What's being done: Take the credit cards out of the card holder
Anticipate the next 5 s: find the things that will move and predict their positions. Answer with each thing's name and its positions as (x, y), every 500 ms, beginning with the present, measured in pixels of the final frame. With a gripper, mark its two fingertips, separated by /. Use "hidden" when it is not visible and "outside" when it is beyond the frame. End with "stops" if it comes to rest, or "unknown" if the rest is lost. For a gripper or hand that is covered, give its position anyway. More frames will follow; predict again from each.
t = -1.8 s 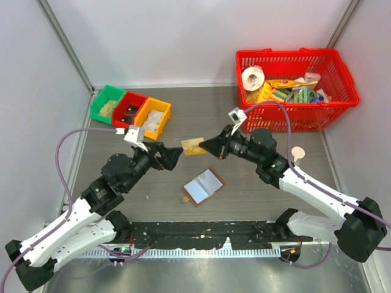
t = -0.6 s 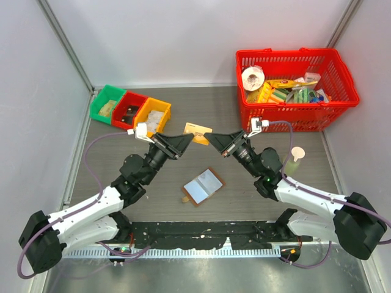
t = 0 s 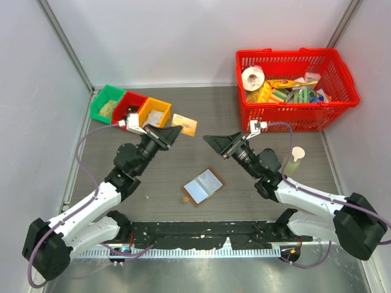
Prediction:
gold credit card: (184, 125) (157, 117) (130, 109) (103, 101) hidden hidden hidden hidden (103, 108) stops
robot's left gripper: (180, 126)/(180, 126) (129, 108)/(130, 108) (105, 105)/(105, 105) (103, 102)/(103, 102) (100, 105)/(106, 103) (81, 92)/(97, 86) (129, 110)/(148, 104) (166, 166)/(182, 164) (183, 175)/(193, 174) (184, 182)/(191, 182) (183, 185)/(187, 185)
robot's right gripper: (204, 136)/(206, 137) (209, 149)/(219, 146) (209, 161)/(222, 153) (207, 166)/(219, 158) (205, 164)/(217, 157) (208, 164)/(221, 157) (213, 164)/(228, 157) (212, 171)/(226, 167) (213, 175)/(224, 173) (209, 177)/(218, 175) (207, 179)/(215, 177)

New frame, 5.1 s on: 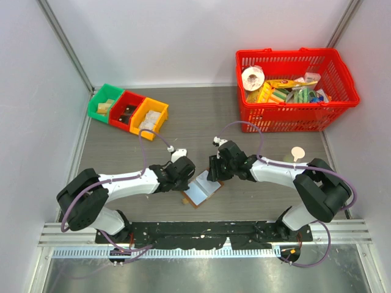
brown card holder: (202, 188) (198, 191) (196, 192) (194, 194) (194, 194) (193, 194) (195, 194) (197, 194) (200, 194) (206, 195) (208, 195)
robot's left gripper: (183, 185)/(187, 185) (183, 184)/(187, 185) (188, 187)/(193, 187) (185, 192)/(186, 192) (185, 192)/(186, 192) (187, 190)/(188, 190) (177, 188)/(187, 188) (172, 198)/(182, 197) (179, 196)/(181, 195) (185, 189)/(186, 189) (185, 189)/(186, 189)
robot's right gripper: (208, 179)/(214, 178) (209, 181)/(209, 181) (209, 181)/(209, 181) (200, 182)/(200, 182) (200, 188)/(207, 185) (197, 191)/(203, 188) (198, 189)/(204, 186) (199, 190)/(206, 186) (200, 190)/(203, 188) (196, 194)/(198, 192) (201, 183)/(212, 178)

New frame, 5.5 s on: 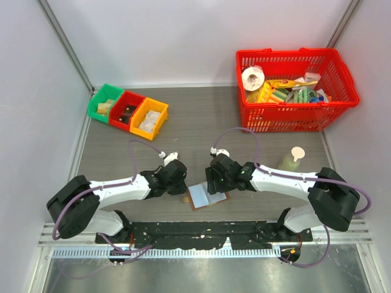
silver credit card: hidden hidden hidden (205, 195) (205, 195) (205, 195) (205, 195) (205, 195) (202, 195) (197, 194) (196, 193)
robot's left gripper: (185, 189)/(187, 189) (182, 191)/(191, 189) (184, 193)/(188, 192) (176, 190)/(187, 187) (189, 181)/(196, 179) (197, 189)/(199, 189) (194, 193)/(200, 190) (198, 193)/(199, 193) (195, 191)/(195, 191) (190, 190)/(190, 190) (187, 190)/(189, 189)
robot's right gripper: (209, 191)/(221, 188) (207, 191)/(216, 189) (208, 193)/(210, 193) (204, 194)/(206, 193) (204, 193)/(207, 192) (209, 190)/(210, 190) (208, 190)/(209, 190) (208, 189)/(209, 189) (209, 188)/(209, 188) (204, 186)/(205, 186) (202, 187)/(203, 187)

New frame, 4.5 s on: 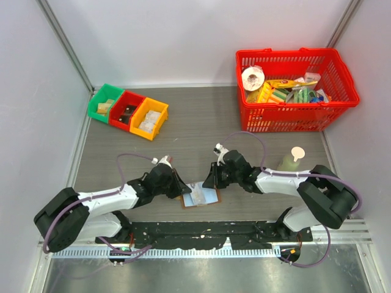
silver credit card: (197, 193) (196, 193) (193, 189) (181, 176) (178, 164) (183, 166) (184, 170) (188, 163) (193, 146) (193, 141) (191, 142)
brown card holder: (200, 194) (200, 193) (201, 192) (205, 186) stops
robot's left gripper: (190, 190)/(190, 190) (187, 190)/(190, 189) (193, 189)/(193, 189) (177, 178)/(177, 178) (180, 159)/(180, 160) (187, 164)/(187, 164) (188, 168)/(188, 168) (176, 148)/(188, 166) (169, 141)/(182, 144) (180, 137)/(183, 139) (184, 140)/(185, 141)
robot's right gripper: (203, 186)/(204, 186) (202, 187)/(203, 187) (202, 187)/(203, 187) (210, 180)/(211, 180) (207, 159)/(215, 152) (196, 167)/(197, 154) (192, 166)/(192, 165) (192, 162)/(192, 162) (202, 147)/(202, 147) (201, 144)/(201, 144) (200, 144)/(200, 144)

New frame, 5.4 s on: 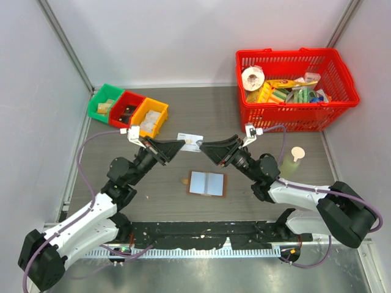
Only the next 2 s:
silver credit card: (190, 142) (164, 125) (145, 114) (147, 119) (145, 119)
robot's left gripper: (183, 140)/(183, 140) (152, 111)/(152, 111) (145, 109)/(145, 109) (147, 115)/(151, 115) (120, 99)/(141, 97)
robot's right gripper: (201, 146)/(202, 143) (211, 151)/(220, 145) (227, 158)/(241, 152) (232, 159)/(247, 152) (248, 151)/(268, 148)

